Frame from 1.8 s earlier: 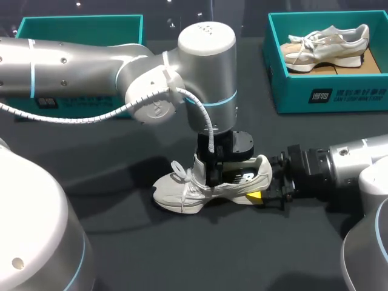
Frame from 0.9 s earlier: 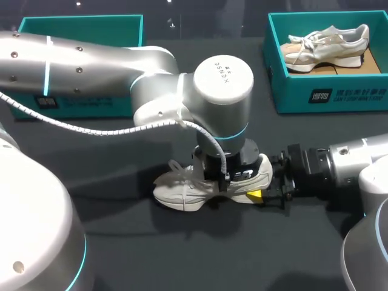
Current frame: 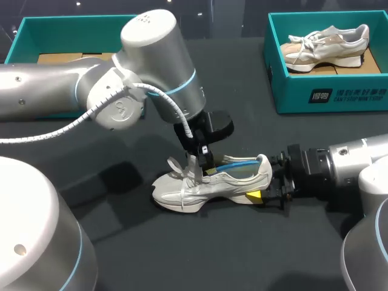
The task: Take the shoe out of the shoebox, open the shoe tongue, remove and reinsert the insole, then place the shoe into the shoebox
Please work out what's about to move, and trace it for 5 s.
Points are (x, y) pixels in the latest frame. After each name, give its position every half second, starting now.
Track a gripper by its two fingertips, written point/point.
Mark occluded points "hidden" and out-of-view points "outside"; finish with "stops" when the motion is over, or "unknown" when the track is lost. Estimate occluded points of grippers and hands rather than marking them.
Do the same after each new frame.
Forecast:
black and blue insole: (212, 176) (215, 170) (226, 167) (228, 167) (228, 167) (230, 166) (235, 162) (252, 144) (263, 122) (259, 118) (246, 116)
robot's left gripper: (212, 172)/(212, 173) (222, 165)/(222, 165) (237, 158)/(238, 161) (241, 149)/(248, 170) (245, 152)/(251, 169) (248, 155)/(252, 167) (258, 155)/(259, 157) (278, 144)/(279, 146) (289, 116)/(290, 118) (286, 111)/(287, 113) (275, 94)/(276, 95)

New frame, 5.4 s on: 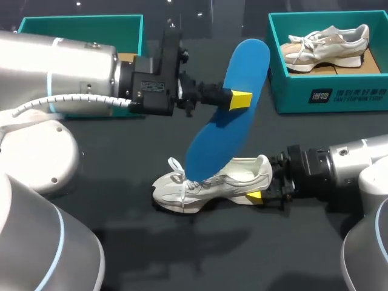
black and blue insole: (227, 114) (205, 117) (187, 124) (174, 134) stops
robot's left gripper: (249, 99)/(250, 100) (222, 96)/(223, 98) (199, 105)/(199, 106) (189, 117)/(189, 118) stops
robot's right gripper: (247, 197)/(245, 173) (247, 197)/(245, 173) (247, 197)/(245, 173) (247, 197)/(245, 173) (250, 197)/(249, 170) (260, 193)/(257, 168) (262, 189)/(260, 165) (262, 182)/(264, 157) (259, 174)/(261, 149) (243, 168)/(246, 143) (233, 170)/(236, 145)

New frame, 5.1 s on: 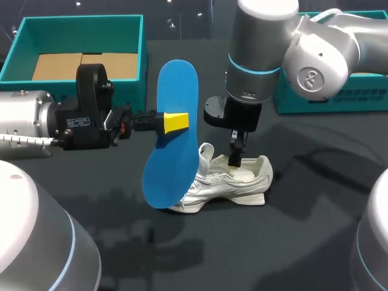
white sneaker: (212, 184) (212, 184) (212, 182) (214, 178) (216, 176) (214, 174) (212, 173) stops
robot's right gripper: (232, 170)/(235, 146) (227, 176)/(229, 156) (225, 175)/(226, 167) (225, 172)/(225, 171) (223, 176)/(224, 175) (221, 176)/(222, 176) (218, 178)/(219, 178) (220, 179)/(222, 179) (221, 183)/(223, 183) (205, 178)/(227, 176) (206, 167)/(231, 164)

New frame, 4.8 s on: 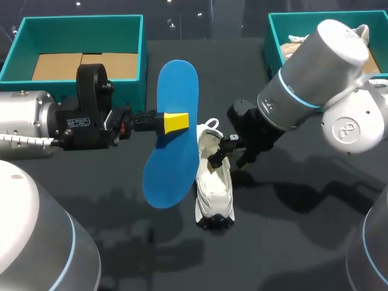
black and blue insole: (172, 136) (172, 130) (173, 122) (177, 102) (183, 91) (189, 91) (194, 89) (202, 95) (211, 100) (216, 100) (219, 100)
robot's left gripper: (188, 119)/(188, 120) (188, 119)/(188, 120) (184, 106)/(184, 108) (183, 90)/(183, 92) (193, 95)/(193, 98) (200, 99)/(200, 101) (208, 100)/(208, 102) (215, 109)/(215, 110) (225, 114)/(225, 115) (230, 113)/(230, 114) (233, 114)/(232, 115)
robot's right gripper: (209, 172)/(235, 168) (205, 154)/(230, 153) (212, 141)/(235, 143) (227, 131)/(241, 136) (240, 115)/(246, 131) (243, 108)/(248, 126) (249, 88)/(249, 111) (245, 80)/(244, 105) (227, 81)/(230, 105) (222, 92)/(223, 105) (221, 95)/(221, 104)

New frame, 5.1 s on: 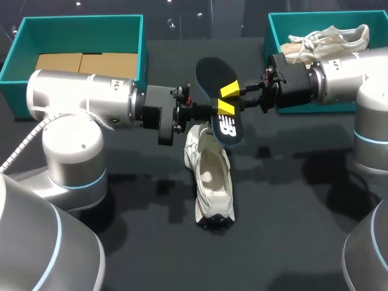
black and blue insole: (220, 100) (221, 96) (221, 96) (224, 100) (225, 104) (219, 112) (218, 116) stops
robot's left gripper: (233, 113)/(233, 115) (236, 114)/(236, 115) (229, 100)/(226, 115) (203, 80)/(195, 109) (194, 63)/(183, 93) (197, 51)/(176, 79) (209, 31)/(181, 55) (235, 27)/(197, 43) (242, 43)/(201, 46) (246, 42)/(206, 43) (222, 49)/(182, 59)
robot's right gripper: (221, 95)/(221, 104) (217, 97)/(217, 98) (217, 96)/(217, 98) (221, 99)/(221, 100) (220, 103)/(220, 105) (214, 110)/(214, 112) (213, 114)/(213, 115) stops

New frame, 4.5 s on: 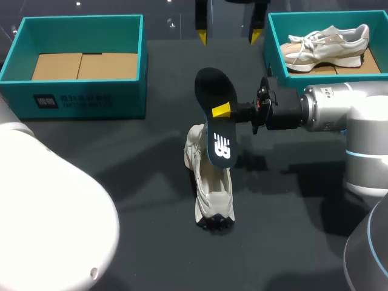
black and blue insole: (217, 116) (217, 116) (217, 116) (217, 116) (217, 116) (217, 116) (214, 117) (211, 116) (208, 117) (206, 118) (205, 120)
robot's left gripper: (246, 42)/(206, 43) (222, 49)/(182, 59) (206, 51)/(169, 71) (190, 59)/(159, 83) (183, 62)/(161, 90) (181, 72)/(167, 101) (181, 75)/(174, 105) (194, 88)/(187, 115) (204, 97)/(200, 113) (210, 100)/(207, 110) (210, 105)/(210, 106)
robot's right gripper: (212, 114)/(212, 116) (212, 114)/(212, 116) (212, 114)/(212, 116) (212, 114)/(212, 116) (212, 114)/(212, 116) (212, 114)/(212, 115) (209, 115)/(209, 116) (204, 113)/(204, 115) (200, 114)/(200, 116) stops

